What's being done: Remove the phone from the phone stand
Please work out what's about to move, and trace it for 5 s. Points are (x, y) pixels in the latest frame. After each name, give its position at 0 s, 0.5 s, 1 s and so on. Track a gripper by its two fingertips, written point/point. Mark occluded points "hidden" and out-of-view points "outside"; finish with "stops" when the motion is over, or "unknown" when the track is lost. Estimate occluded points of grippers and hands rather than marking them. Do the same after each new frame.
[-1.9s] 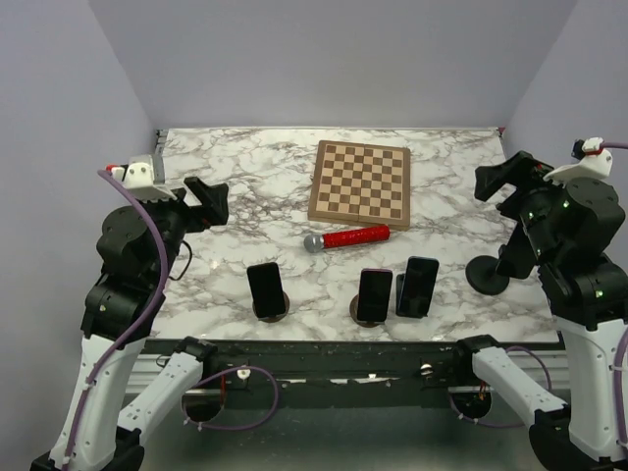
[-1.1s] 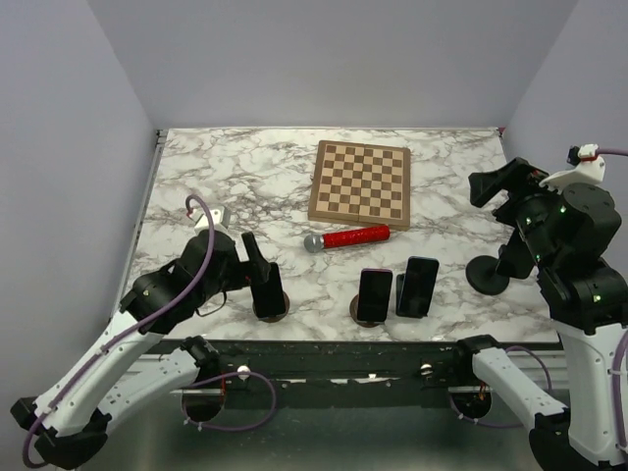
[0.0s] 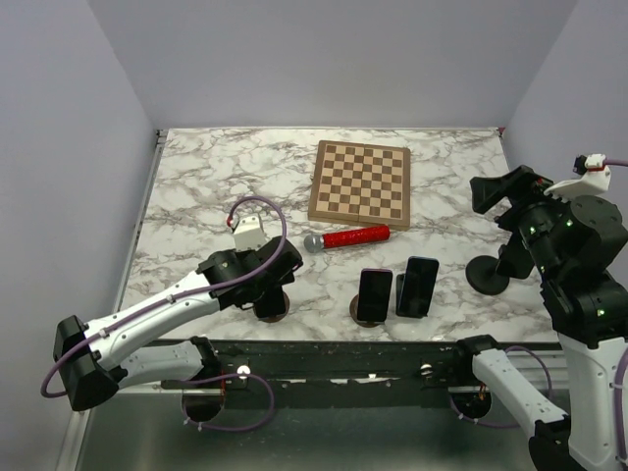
black phone: (266, 289) (265, 287) (264, 280) (243, 241) (228, 204) (224, 185) stops
robot's left gripper: (249, 279)/(284, 269) (250, 278)/(281, 270) (244, 270)/(276, 266) (235, 234)/(270, 236) (211, 185)/(244, 187) (207, 165)/(235, 168) (205, 179)/(205, 179) (206, 178)/(236, 173) (277, 213)/(310, 216) (329, 290)/(368, 295) (354, 299)/(394, 304)
robot's right gripper: (475, 175)/(510, 190) (473, 175)/(507, 191) (472, 175)/(506, 190) (473, 175)/(506, 190) (474, 173)/(507, 188) (471, 173)/(505, 187) (465, 175)/(499, 188) (457, 183)/(491, 195) (458, 186)/(494, 199) (462, 187)/(498, 199) (469, 186)/(505, 199)

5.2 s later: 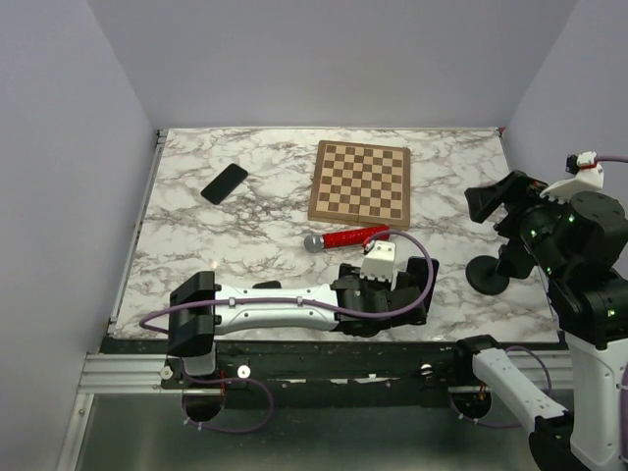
purple-edged phone: hidden hidden hidden hidden hidden hidden hidden (316, 241) (256, 200) (255, 194) (249, 199)
robot's left gripper: (352, 293)/(391, 299) (361, 289)/(399, 297) (356, 287)/(393, 294) (350, 289)/(385, 302) (350, 284)/(384, 298) (356, 285)/(383, 297) (353, 276)/(382, 293) (284, 210)/(314, 224) (247, 186)/(271, 197) (246, 183)/(268, 195) (240, 185)/(262, 196)
robot's right gripper: (469, 186)/(505, 199) (469, 186)/(505, 199) (469, 186)/(504, 199) (468, 186)/(503, 199) (468, 186)/(503, 199) (467, 184)/(501, 198) (467, 183)/(501, 196) (467, 183)/(500, 196) (466, 183)/(500, 196) (461, 181)/(495, 195) (453, 179)/(486, 192)

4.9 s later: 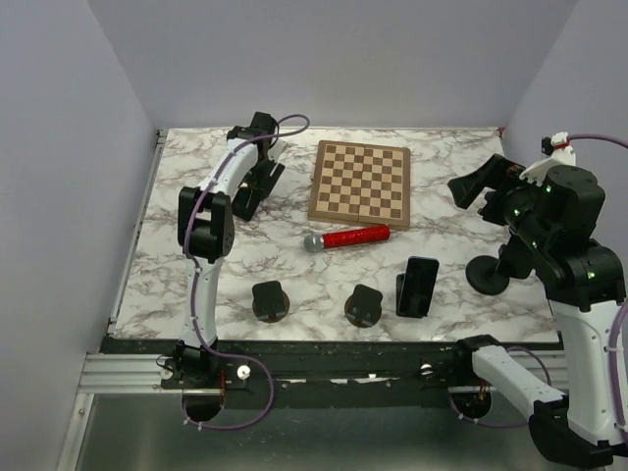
robot's left gripper: (240, 188)/(262, 199) (239, 184)/(261, 195) (238, 179)/(265, 190) (271, 193)/(274, 191) (270, 203)/(276, 200) (274, 181)/(298, 176) (360, 260)/(397, 266) (398, 275)/(438, 281) (404, 271)/(442, 280) (402, 269)/(440, 277) (395, 270)/(431, 279)
robot's right gripper: (453, 179)/(486, 192) (453, 178)/(487, 191) (457, 176)/(490, 189) (460, 175)/(493, 189) (456, 177)/(488, 191) (438, 193)/(472, 204) (479, 172)/(515, 193) (492, 174)/(527, 196) (497, 176)/(531, 198) stops

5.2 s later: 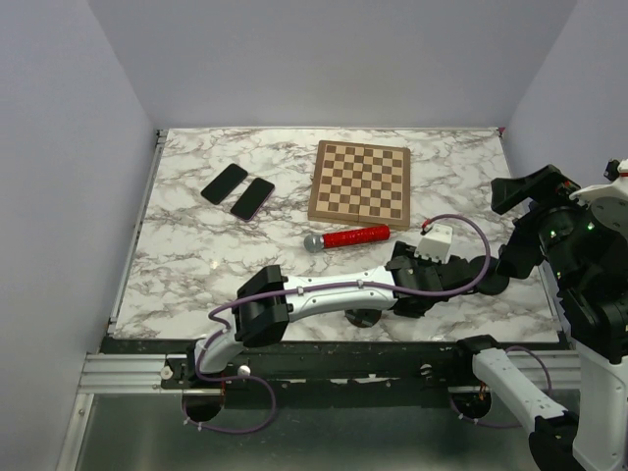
blue-edged phone: (418, 287) (418, 287) (418, 287) (406, 260) (328, 224) (281, 214) stops
robot's left gripper: (398, 271)/(434, 279) (403, 272)/(435, 280) (403, 271)/(433, 281) (403, 248)/(436, 262) (309, 198)/(338, 210) (271, 196)/(297, 204) (278, 200)/(302, 209) (274, 203)/(297, 211) (275, 203)/(298, 212) (273, 195)/(300, 205) (274, 149)/(307, 156)

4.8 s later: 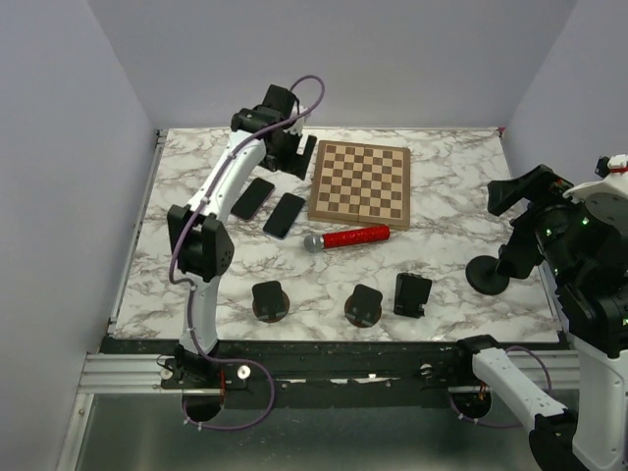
large black phone: (521, 249) (521, 249) (521, 249) (521, 249) (521, 249) (521, 249) (521, 249) (521, 249) (521, 249) (507, 249) (467, 234)
black round-base phone stand: (493, 269) (493, 269) (493, 269) (493, 269) (493, 269) (493, 269) (493, 269) (493, 269) (493, 269) (481, 270) (447, 257)
robot's left gripper: (273, 170)/(303, 178) (307, 172)/(335, 181) (410, 215)/(428, 236) (433, 226)/(447, 252) (402, 247)/(412, 278) (453, 246)/(462, 269) (490, 241)/(501, 264) (499, 243)/(510, 259) (507, 247)/(510, 251) (492, 246)/(495, 249) (454, 235)/(456, 240)
robot's right gripper: (495, 179)/(531, 200) (506, 189)/(546, 212) (511, 212)/(551, 238) (505, 209)/(543, 235) (521, 211)/(556, 239) (520, 200)/(554, 229) (529, 187)/(565, 217) (525, 189)/(561, 217) (527, 185)/(564, 214) (514, 198)/(549, 225) (486, 217)/(519, 240)

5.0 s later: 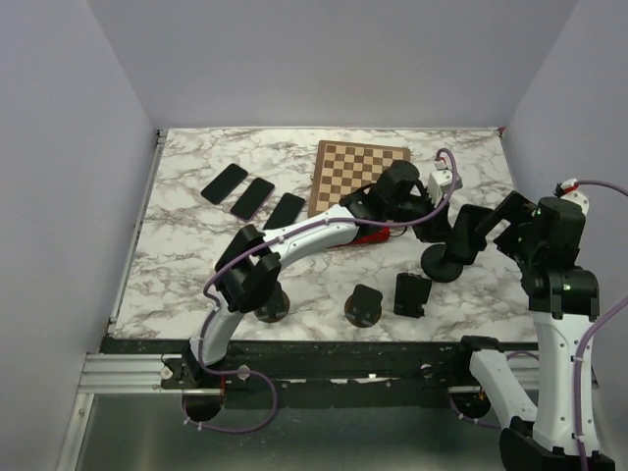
large black phone: (467, 234) (462, 235) (459, 235) (450, 234) (453, 235) stops
robot's left gripper: (454, 235)/(456, 240) (445, 233)/(450, 242) (428, 225)/(438, 241) (426, 230)/(436, 242) (428, 230)/(435, 239) (434, 222)/(438, 231) (437, 233)/(442, 241) (443, 239)/(448, 245) stops
robot's right gripper: (486, 217)/(519, 240) (466, 212)/(499, 230) (465, 209)/(499, 226) (433, 216)/(471, 227) (447, 217)/(484, 233) (446, 210)/(483, 228) (445, 210)/(481, 228) (452, 210)/(489, 229) (454, 215)/(492, 232) (450, 218)/(488, 229) (451, 218)/(484, 225)

